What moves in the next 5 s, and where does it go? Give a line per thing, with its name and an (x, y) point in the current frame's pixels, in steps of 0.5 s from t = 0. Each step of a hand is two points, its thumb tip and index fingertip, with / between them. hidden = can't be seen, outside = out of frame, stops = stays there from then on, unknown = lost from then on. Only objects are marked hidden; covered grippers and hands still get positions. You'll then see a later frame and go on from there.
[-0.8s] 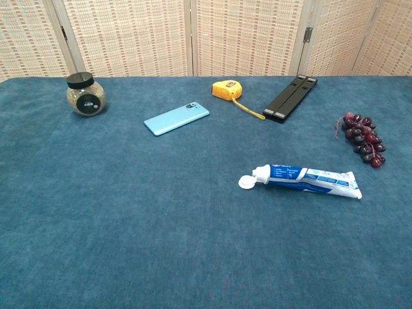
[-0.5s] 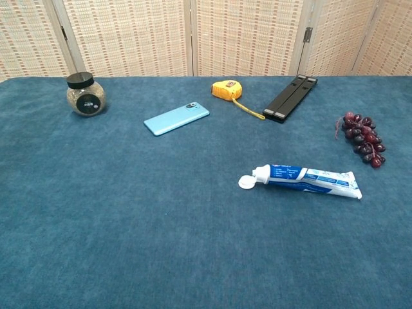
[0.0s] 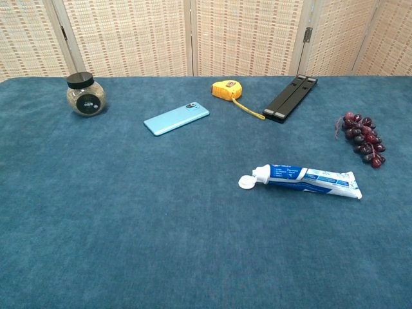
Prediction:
blue and white toothpaste tube: (305, 180) (305, 180) (305, 180) (305, 180) (305, 180) (300, 178) (261, 158) (198, 130) (182, 123) (176, 125) (178, 132)
left robot hand: outside outside outside outside outside outside outside (25, 108)/(45, 12) (81, 112)/(104, 13) (113, 109)/(137, 6) (119, 102)/(138, 1)
right robot hand: outside outside (332, 182)/(305, 138) (308, 185)/(289, 158) (302, 185)/(288, 164) (295, 182)/(286, 164) (261, 162)/(252, 140) (202, 135)/(197, 109) (184, 126)/(182, 100) (177, 128)/(176, 101) (178, 137)/(175, 110)

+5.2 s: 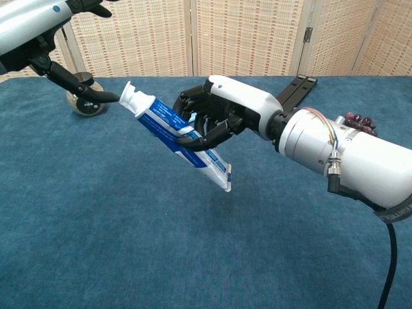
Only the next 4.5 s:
blue and white toothpaste tube: (179, 135) (185, 127) (159, 122) (132, 121) (130, 120) (130, 121) (155, 130) (218, 149) (256, 171) (256, 179)
left robot hand: (118, 98)/(135, 0) (85, 54)/(114, 0) (73, 0)/(125, 0) (102, 2)/(151, 2) (129, 13)/(170, 11) (143, 33)/(178, 28) (132, 36)/(168, 33) (99, 25)/(137, 26) (69, 39)/(105, 37) (39, 67)/(55, 37)
right robot hand: (178, 141)/(176, 114) (186, 131)/(186, 103) (159, 127)/(159, 98) (131, 126)/(133, 97) (128, 123)/(130, 95) (127, 123)/(128, 96) (150, 132)/(148, 108) (211, 151)/(204, 133) (253, 171)/(234, 153) (288, 133)/(259, 88)

